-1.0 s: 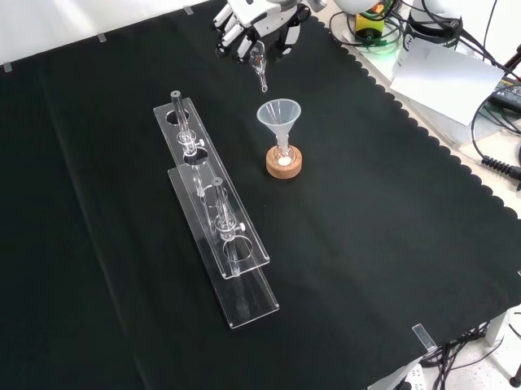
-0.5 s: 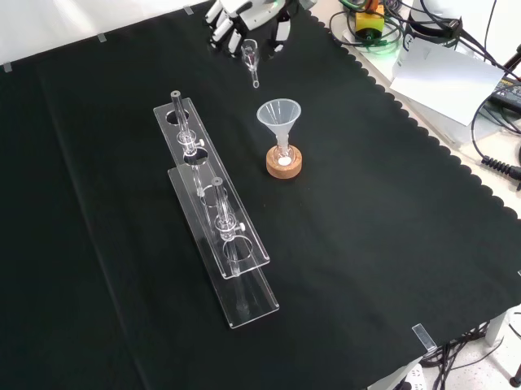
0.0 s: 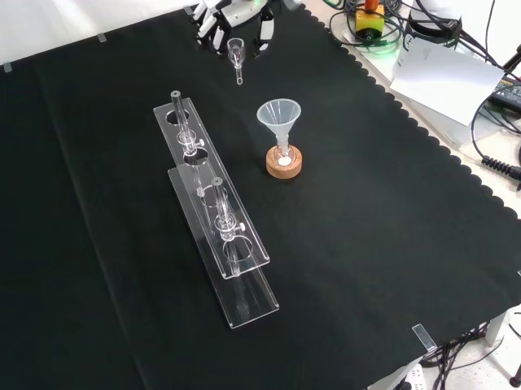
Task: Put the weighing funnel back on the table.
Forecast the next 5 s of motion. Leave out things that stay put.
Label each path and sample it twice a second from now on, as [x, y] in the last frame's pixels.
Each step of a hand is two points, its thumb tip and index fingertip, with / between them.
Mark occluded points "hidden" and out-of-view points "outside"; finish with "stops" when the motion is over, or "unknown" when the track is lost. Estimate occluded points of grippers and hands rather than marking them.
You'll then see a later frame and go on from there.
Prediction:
small glass weighing funnel: [237, 57] [226, 67] [218, 85] [212, 99] [212, 107] [211, 109] [209, 113] [206, 118] [205, 122] stops
white five-fingered robot hand: [254, 54]/[221, 54] [243, 65]/[209, 64] [234, 82]/[200, 81] [228, 97]/[195, 96] [228, 104]/[195, 103] [227, 107]/[193, 107] [224, 111]/[191, 111] [222, 115]/[188, 115] [220, 118]/[186, 117] [220, 119]/[183, 115] [223, 109]/[173, 98]

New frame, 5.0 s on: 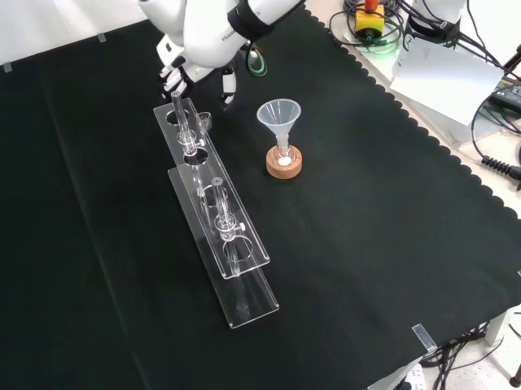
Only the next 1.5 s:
white five-fingered robot hand: [223, 109]/[173, 98] [229, 88]/[174, 83] [234, 68]/[181, 60] [241, 58]/[189, 47]

